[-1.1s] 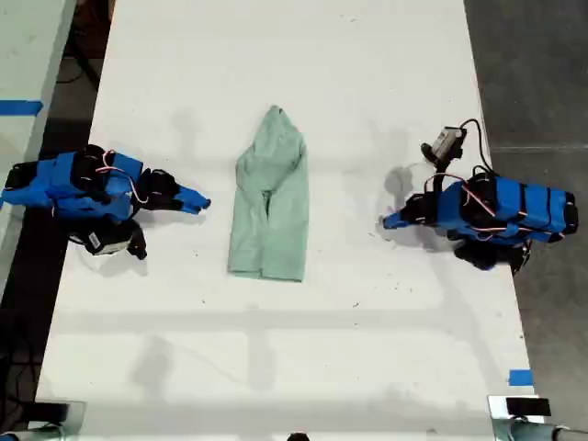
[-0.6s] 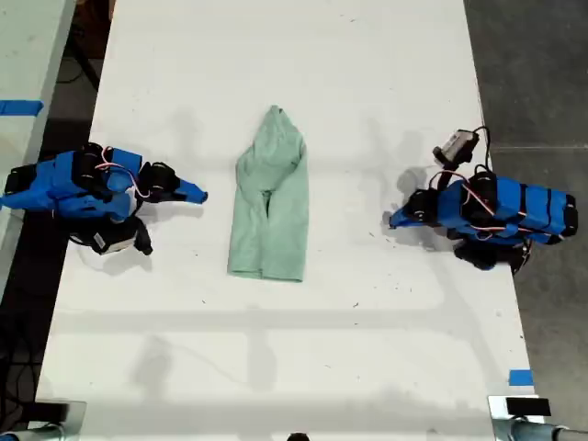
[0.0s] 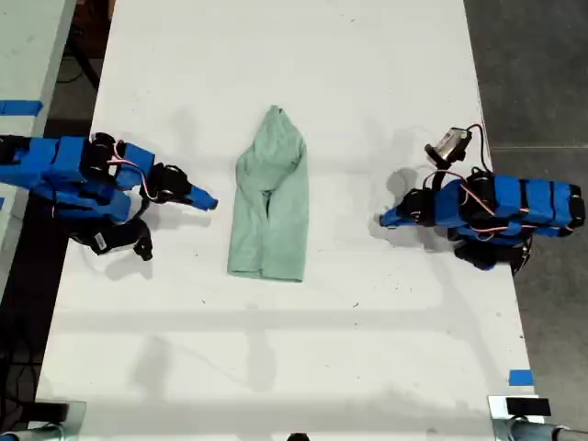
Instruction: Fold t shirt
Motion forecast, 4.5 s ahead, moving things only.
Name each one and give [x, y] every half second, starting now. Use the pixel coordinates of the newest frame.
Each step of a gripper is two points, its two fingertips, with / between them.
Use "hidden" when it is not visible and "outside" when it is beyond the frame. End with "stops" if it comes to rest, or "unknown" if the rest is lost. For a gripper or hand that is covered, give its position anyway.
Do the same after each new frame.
light green t-shirt: [271, 201] [271, 201] [271, 202] [276, 185] [280, 169] [284, 155] stops
robot's left gripper: [217, 209]/[219, 209] [236, 241]/[254, 245] [249, 258]/[251, 259] [262, 243]/[263, 243] [240, 121]/[260, 113] [210, 74]/[211, 73] [160, 152]/[159, 151] [198, 226]/[199, 226] stops
robot's right gripper: [384, 222]/[386, 223] [335, 236]/[354, 239] [296, 256]/[299, 256] [285, 228]/[287, 228] [291, 113]/[310, 127] [358, 89]/[363, 96] [370, 200]/[370, 201] [393, 231]/[394, 231] stops

